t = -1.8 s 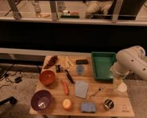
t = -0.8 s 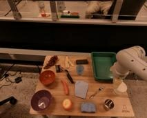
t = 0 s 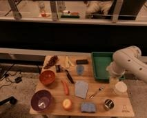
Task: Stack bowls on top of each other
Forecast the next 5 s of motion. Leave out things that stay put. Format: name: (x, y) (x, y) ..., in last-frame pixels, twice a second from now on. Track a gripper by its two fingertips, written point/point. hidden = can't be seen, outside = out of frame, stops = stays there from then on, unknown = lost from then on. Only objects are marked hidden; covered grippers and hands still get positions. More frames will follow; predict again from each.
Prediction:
robot's right gripper: (111, 86)/(106, 69) (103, 84)/(99, 68) (92, 83)/(87, 67) (92, 83)/(87, 68) (88, 84)/(83, 68) (72, 84)/(68, 68) (58, 82)/(54, 66) (54, 87)/(49, 71) (54, 87)/(49, 71) (48, 89)/(46, 73) (46, 88)/(43, 73)

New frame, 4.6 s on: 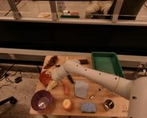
red bowl: (48, 78) (48, 78) (48, 78) (48, 78) (48, 78) (48, 78) (48, 78) (47, 78) (46, 77) (45, 77) (46, 75)
robot's right gripper: (47, 89)/(45, 73) (46, 88)/(43, 73) (46, 90)/(41, 75) (46, 90)/(41, 76) (51, 88)/(46, 74) (51, 87)/(47, 74) (51, 88)/(46, 74) (48, 86)/(46, 78) (47, 83)/(46, 80) (47, 83)/(45, 80) (47, 82)/(46, 78)

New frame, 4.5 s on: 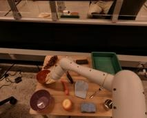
red bowl: (45, 77) (46, 75) (47, 74) (48, 73) (46, 76) (43, 79) (41, 83) (39, 86) (37, 89) (35, 92) (34, 95)
robot's right gripper: (47, 83)/(45, 80) (47, 82)/(46, 78) (48, 81)/(48, 77) (49, 80)/(49, 76) (48, 84)/(47, 80) (45, 88)/(44, 83) (44, 92)/(43, 87) (40, 98)/(40, 93) (40, 98)/(39, 93) (39, 101)/(38, 96) (35, 107)/(34, 101)

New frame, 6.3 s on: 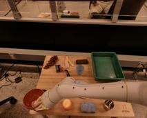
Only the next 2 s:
robot's right gripper: (36, 110)/(35, 105) (38, 109)/(37, 104) (38, 108)/(37, 103) (38, 107)/(37, 103) (39, 112)/(36, 98)

